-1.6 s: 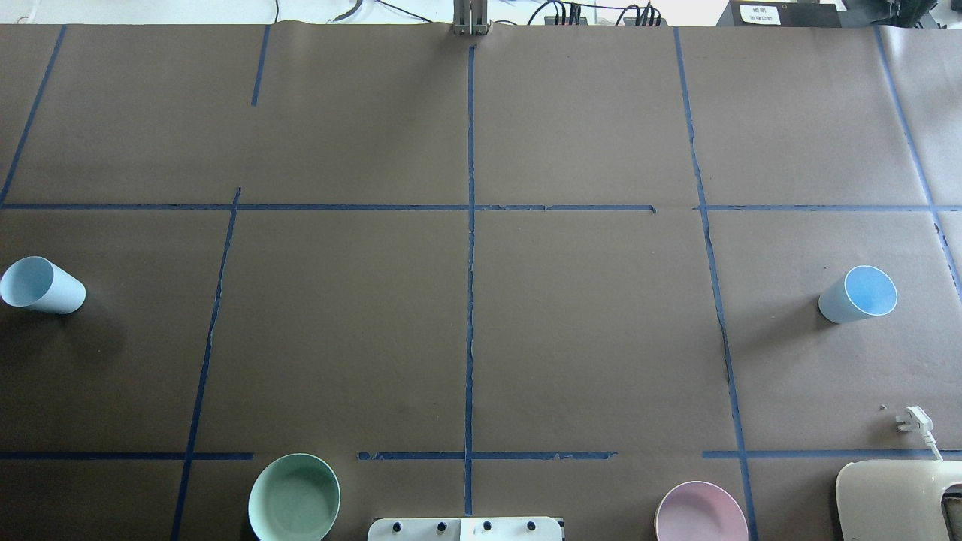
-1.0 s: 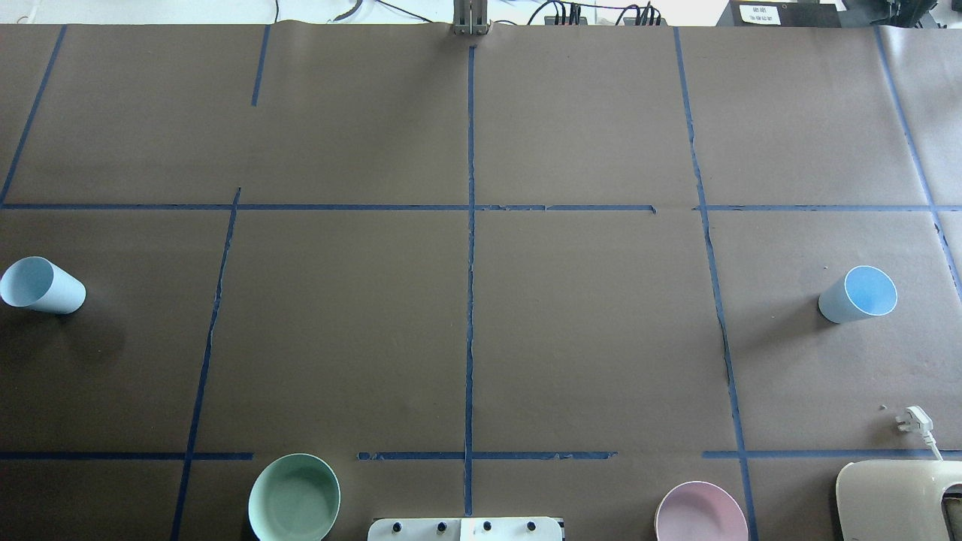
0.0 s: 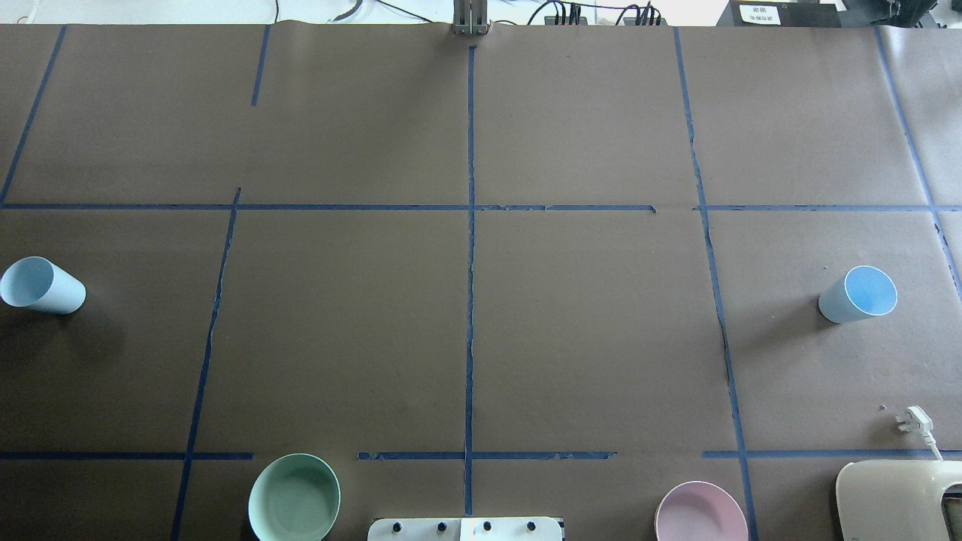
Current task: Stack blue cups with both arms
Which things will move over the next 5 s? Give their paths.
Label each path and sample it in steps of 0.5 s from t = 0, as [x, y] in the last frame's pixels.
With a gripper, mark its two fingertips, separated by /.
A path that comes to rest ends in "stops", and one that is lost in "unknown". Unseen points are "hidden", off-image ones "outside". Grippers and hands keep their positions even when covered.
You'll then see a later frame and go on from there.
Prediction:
light blue cup: [42, 286] [42, 286] [42, 286] [42, 286] [42, 286] [51, 279] [62, 271] [191, 219] [397, 236] [452, 253] [463, 268]
robot's left gripper: outside outside outside outside/[7, 277] outside/[21, 284] outside/[32, 294] [21, 290]/[35, 290] [164, 228]/[166, 228] [392, 254]/[395, 253] [449, 280]/[452, 279] [448, 295]/[451, 294]

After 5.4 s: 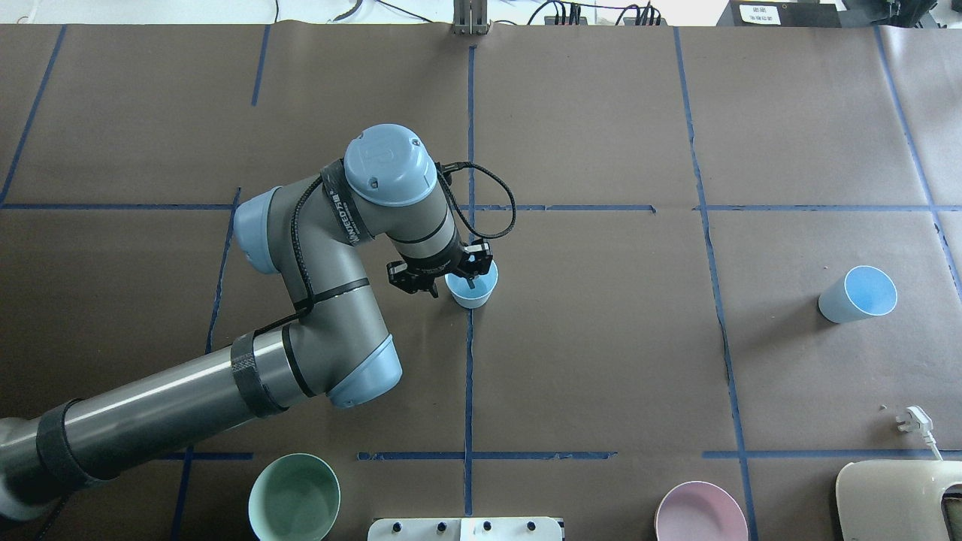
light blue cup: [858, 295] [858, 295] [858, 295] [858, 295] [856, 295] [787, 260] [663, 244] [520, 246] [491, 257] [483, 263] [480, 265]
robot's left gripper: [440, 292]/[465, 285] [418, 263]/[476, 246] [413, 256]/[470, 238] [413, 255]/[471, 237] [409, 253]/[468, 235] [382, 239]/[441, 219] [357, 242]/[416, 222] [337, 228]/[395, 206] [327, 221]/[385, 198] stops
robot's right gripper: outside [908, 251]/[957, 244] [876, 280]/[924, 272] [861, 296]/[908, 288] [858, 302]/[886, 297] [817, 265]/[819, 265] [659, 238]/[660, 238] [539, 252]/[541, 253] [514, 263]/[516, 263] [506, 268]/[508, 268] [503, 272]/[505, 272]

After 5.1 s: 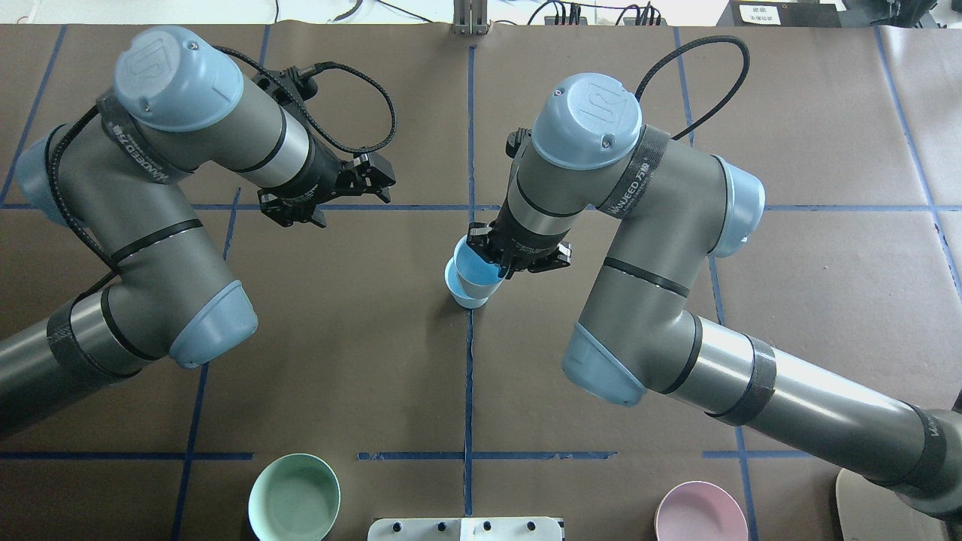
robot's left gripper: [326, 221]/[385, 199] [325, 222]/[383, 200] [320, 224]/[378, 202] [251, 217]/[310, 209] [70, 177]/[129, 187] outside outside outside outside outside outside
robot's right gripper: [503, 271]/[505, 272] [489, 264]/[506, 268] [473, 244]/[527, 260] [584, 230]/[643, 243] [767, 214]/[824, 212] [932, 219]/outside outside outside stops

